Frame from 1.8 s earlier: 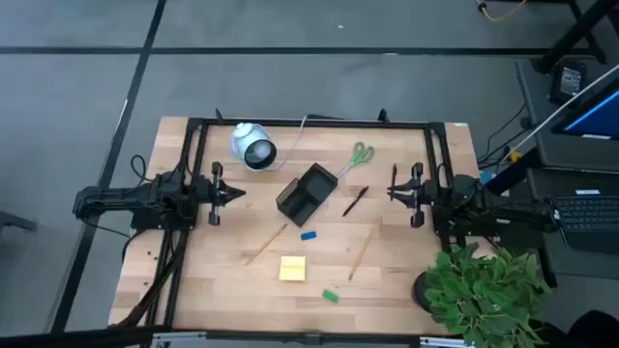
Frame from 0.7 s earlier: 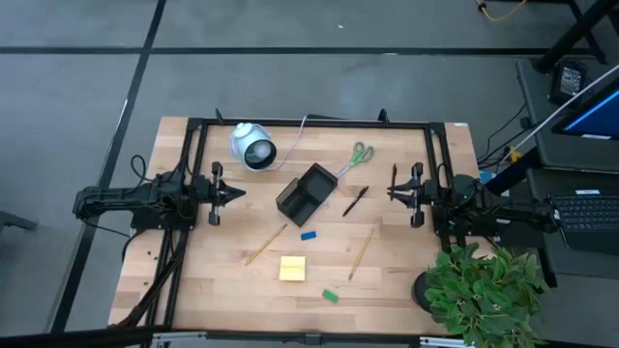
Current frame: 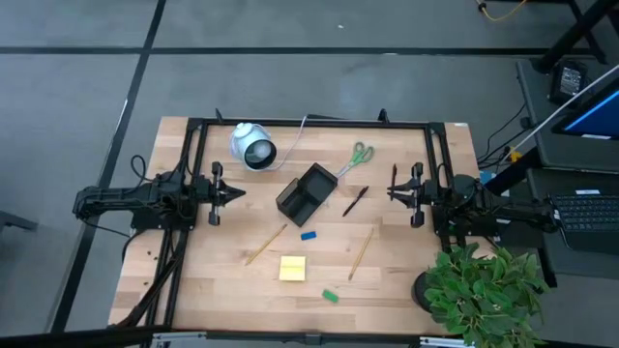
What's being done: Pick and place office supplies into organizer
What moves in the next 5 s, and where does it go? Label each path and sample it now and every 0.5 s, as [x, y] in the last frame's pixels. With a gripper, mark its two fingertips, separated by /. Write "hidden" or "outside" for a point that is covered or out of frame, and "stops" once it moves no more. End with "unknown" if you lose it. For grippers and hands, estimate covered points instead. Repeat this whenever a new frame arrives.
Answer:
robot's left gripper: [246, 193]/[246, 193] [246, 193]/[246, 193] [246, 193]/[246, 193] [245, 189]/[245, 189] [240, 184]/[240, 184] [244, 185]/[244, 185] [243, 175]/[243, 175] [246, 181]/[246, 181] [250, 171]/[250, 172] [252, 174]/[252, 174] [259, 184]/[259, 184]
robot's right gripper: [387, 193]/[388, 189] [387, 193]/[388, 189] [387, 193]/[388, 189] [388, 192]/[388, 188] [391, 189]/[391, 185] [389, 192]/[389, 188] [388, 195]/[387, 191] [388, 188]/[388, 186] [392, 176]/[392, 176] [388, 168]/[388, 168] [377, 173]/[377, 172]

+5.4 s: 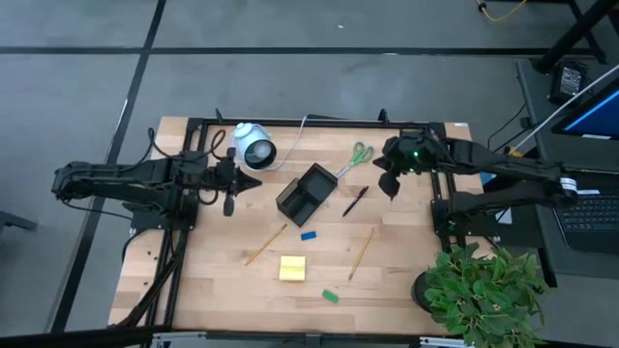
robot's right gripper: [374, 163]/[374, 162] [370, 150]/[371, 148] [364, 142]/[369, 135] [372, 146]/[376, 140] [371, 149]/[376, 143] [371, 153]/[376, 148] [368, 155]/[373, 150] [367, 155]/[369, 154] [368, 154]/[369, 153] [365, 156]/[371, 150] [364, 158]/[370, 154]

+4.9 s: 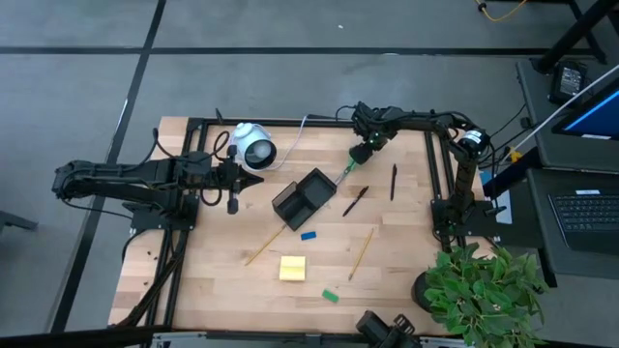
green-handled scissors: [351, 164] [351, 164] [352, 165] [354, 168] [348, 154] [342, 140] [337, 126] [324, 132] [314, 136] stops
robot's left gripper: [264, 180]/[264, 180] [264, 180]/[264, 180] [264, 180]/[264, 180] [264, 180]/[264, 180] [264, 179]/[264, 179] [265, 175]/[265, 175] [267, 168]/[267, 168] [280, 160]/[281, 164] [295, 144]/[298, 155] [300, 131]/[304, 141] [297, 132]/[302, 141]
robot's right gripper: [364, 158]/[371, 153] [363, 157]/[370, 153] [366, 156]/[370, 154] [369, 154]/[370, 153] [366, 135]/[367, 135] [360, 113]/[361, 112] [348, 101]/[349, 100] [332, 109]/[333, 108] [320, 117]/[320, 116] stops

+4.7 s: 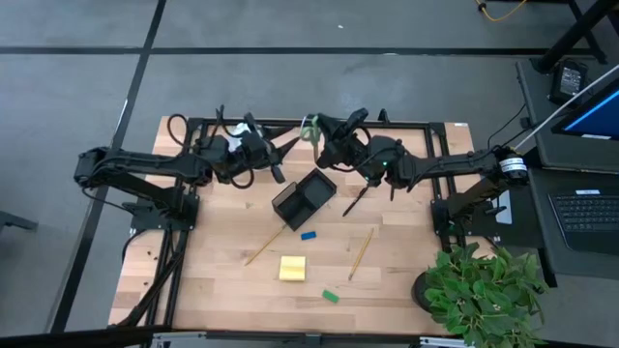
green-handled scissors: [312, 134] [312, 134] [312, 134] [312, 132] [310, 131] [302, 139] [291, 160] [282, 183] [286, 183] [290, 184] [292, 187]
robot's left gripper: [294, 127]/[299, 136] [298, 130]/[303, 139] [301, 128]/[305, 137] [307, 131]/[310, 137] [308, 134]/[309, 136] [295, 136]/[296, 138] [285, 172]/[285, 174] [277, 186]/[277, 188] [277, 186]/[277, 188] [288, 184]/[288, 186] [289, 181]/[291, 185]
robot's right gripper: [318, 116]/[318, 115] [318, 115]/[319, 114] [318, 115]/[319, 114] [318, 115]/[319, 114] [318, 118]/[319, 117] [330, 124]/[339, 113] [341, 134]/[341, 134] [356, 147]/[356, 147] [359, 159]/[359, 159] stops

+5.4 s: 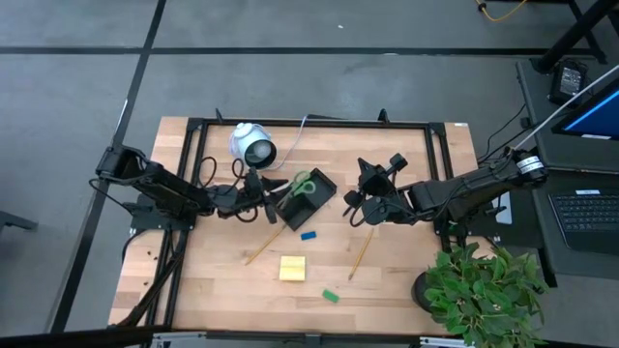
yellow pencil: [266, 245] [266, 245] [266, 245] hidden hidden hidden [266, 245] [266, 244] [263, 242] [266, 233] [277, 213]
robot's left gripper: [289, 181]/[292, 188] [285, 186]/[287, 194] [276, 207]/[278, 216] [275, 229]/[277, 238] [275, 236]/[278, 244] [270, 229]/[274, 235] [271, 235]/[275, 242] [271, 239]/[272, 241] [271, 242]/[271, 243] [273, 236]/[274, 236] [281, 200]/[281, 201]
robot's right gripper: [359, 159]/[360, 159] [354, 165]/[354, 165] [343, 172]/[344, 172] [342, 182]/[342, 182] [330, 186]/[330, 186] stops

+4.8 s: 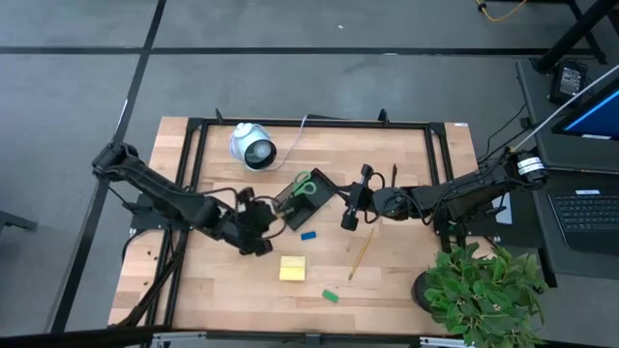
yellow pencil: [273, 220] [283, 201] [286, 191] [289, 192] [296, 192] [298, 194] [296, 197] stops
robot's left gripper: [277, 215]/[277, 216] [288, 194]/[289, 195] [292, 186]/[293, 186] [293, 184]/[293, 185] [300, 189]/[300, 189] [300, 188]/[302, 191] [299, 191]/[302, 197] [284, 194]/[287, 200] [274, 199]/[276, 206] [254, 202]/[256, 208] [237, 202]/[240, 209]

